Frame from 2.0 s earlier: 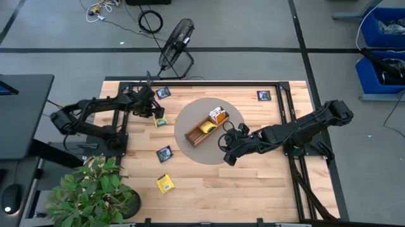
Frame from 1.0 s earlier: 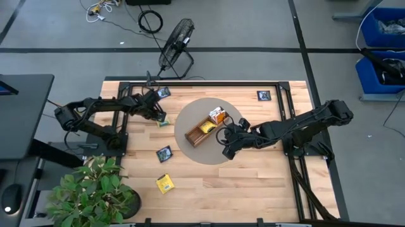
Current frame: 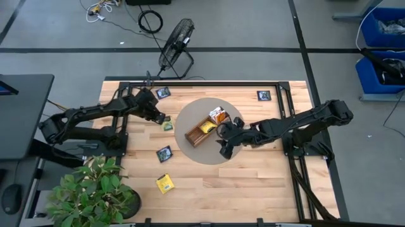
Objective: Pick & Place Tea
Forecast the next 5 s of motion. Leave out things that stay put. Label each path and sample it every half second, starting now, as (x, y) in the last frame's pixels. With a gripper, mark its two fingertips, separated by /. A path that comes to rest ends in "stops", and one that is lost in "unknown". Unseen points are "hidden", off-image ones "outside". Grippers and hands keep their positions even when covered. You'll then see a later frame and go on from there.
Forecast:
yellow tea packet: (167, 124) (171, 130) (174, 137) (178, 144) (181, 143) (184, 142) (183, 141) (190, 133) (202, 128) (206, 127) (206, 127)
robot's left gripper: (163, 118)/(163, 118) (167, 128)/(167, 128) (173, 132)/(173, 132) (175, 138)/(175, 138) (178, 138)/(178, 138) (180, 136)/(180, 136) (179, 135)/(179, 135) (178, 125)/(178, 126) (167, 116)/(168, 118) (159, 111)/(160, 113) (157, 111)/(158, 113)
robot's right gripper: (217, 140)/(220, 133) (206, 135)/(208, 128) (194, 137)/(195, 129) (186, 139)/(187, 131) (187, 139)/(187, 132) (187, 140)/(187, 134) (186, 138)/(186, 137) (193, 130)/(193, 130) (204, 125)/(204, 125) (210, 128)/(210, 128) (211, 127)/(211, 127)

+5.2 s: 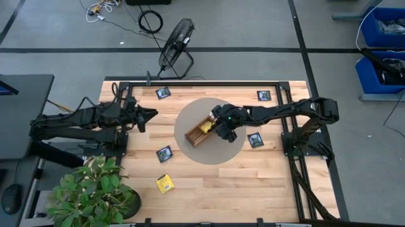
yellow tea packet: (165, 183) (165, 183) (165, 183) (165, 183) (165, 183) (165, 183) (165, 183) (166, 182) (168, 180) (170, 177) (173, 173)
robot's left gripper: (156, 110)/(158, 112) (156, 110)/(157, 112) (156, 110)/(157, 112) (159, 120)/(160, 121) (164, 137)/(164, 140) (164, 161)/(163, 164) (166, 169)/(165, 178) (166, 171)/(166, 180) (166, 172)/(166, 176) (168, 171)/(168, 171) (177, 167)/(177, 167)
robot's right gripper: (212, 128)/(212, 128) (211, 130)/(211, 130) (213, 129)/(211, 125) (212, 129)/(210, 120) (211, 141)/(210, 131) (215, 147)/(215, 138) (217, 152)/(217, 143) (220, 153)/(220, 143) stops

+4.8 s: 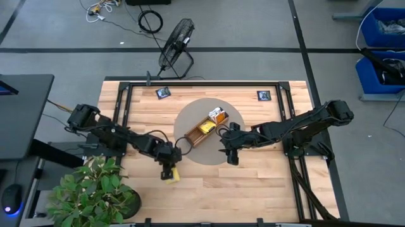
yellow tea packet: (171, 175) (178, 163) (192, 150) (197, 142) (200, 138) (201, 137) (203, 134) (206, 130) (212, 126) stops
robot's left gripper: (175, 168)/(175, 168) (181, 159)/(181, 159) (195, 146)/(195, 146) (202, 132)/(202, 133) (200, 132)/(200, 132) (203, 133)/(203, 133) (206, 132)/(206, 132) (209, 125)/(209, 127) (207, 118)/(207, 123) (202, 120)/(203, 127) (204, 118)/(205, 126)
robot's right gripper: (219, 151)/(220, 141) (218, 151)/(219, 142) (213, 152)/(213, 143) (209, 145)/(209, 136) (207, 143)/(207, 134) (206, 138)/(207, 128) (207, 136)/(207, 131) (210, 133)/(210, 133) (218, 127)/(218, 127) (217, 126)/(217, 126) (215, 126)/(215, 126)

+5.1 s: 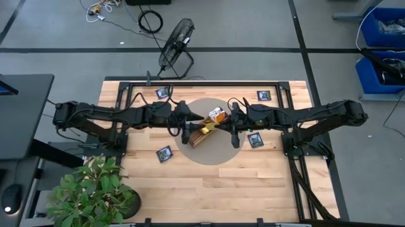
yellow tea packet: (211, 126) (208, 122) (205, 117) (203, 118) (203, 120) (204, 121) (205, 124) stops
robot's left gripper: (204, 118)/(205, 125) (207, 120)/(207, 120) (202, 117)/(202, 117) (198, 115)/(198, 115) (202, 118)/(202, 118) (201, 118)/(201, 118) (204, 124)/(205, 125) (205, 126)/(207, 127) (207, 121)/(209, 123) (203, 112)/(204, 115) (200, 107)/(201, 110)
robot's right gripper: (215, 126)/(215, 126) (215, 124)/(215, 124) (221, 127)/(222, 120) (233, 122)/(238, 113) (236, 125)/(241, 117) (237, 124)/(242, 116) (237, 123)/(242, 115) (237, 123)/(243, 115) (242, 128)/(247, 120) (243, 133)/(249, 128) (249, 140)/(254, 141)

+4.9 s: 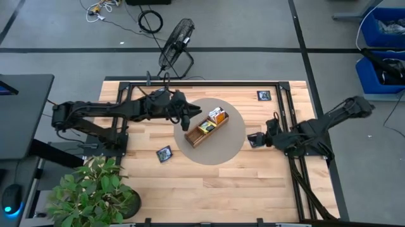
dark blue tea packet: (255, 140) (255, 140) (255, 140) (255, 140) (253, 138) (249, 134) (245, 133) (242, 132) stops
robot's right gripper: (248, 138)/(253, 138) (257, 147)/(264, 150) (257, 148)/(264, 150) (258, 143)/(265, 146) (258, 141)/(262, 143) (257, 135)/(258, 135) (251, 132)/(252, 133) (250, 134)/(250, 134) (248, 135)/(252, 138) (248, 129)/(253, 134) (245, 132)/(249, 134)

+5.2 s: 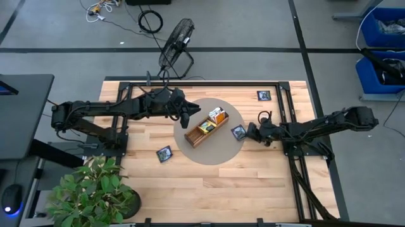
dark blue tea packet: (239, 132) (236, 137) (232, 138) (227, 135) (216, 139) (205, 136) (203, 137) (202, 137) (203, 117) (203, 103) (196, 97)
robot's left gripper: (199, 106)/(200, 109) (199, 107)/(200, 109) (200, 116)/(200, 118) (199, 120)/(199, 122) (199, 123)/(199, 128) (200, 129)/(199, 134) (199, 131)/(199, 133) (199, 133)/(199, 133) (197, 115)/(197, 115) (196, 101)/(196, 101) (190, 98)/(189, 98)
robot's right gripper: (245, 134)/(247, 136) (241, 138)/(241, 138) (238, 138)/(238, 138) (234, 133)/(234, 133) (224, 135)/(224, 135) (213, 132)/(213, 132) (211, 133)/(211, 133) (210, 132)/(210, 132) (213, 121)/(216, 114) (208, 121)/(212, 114) (212, 112)/(214, 106)

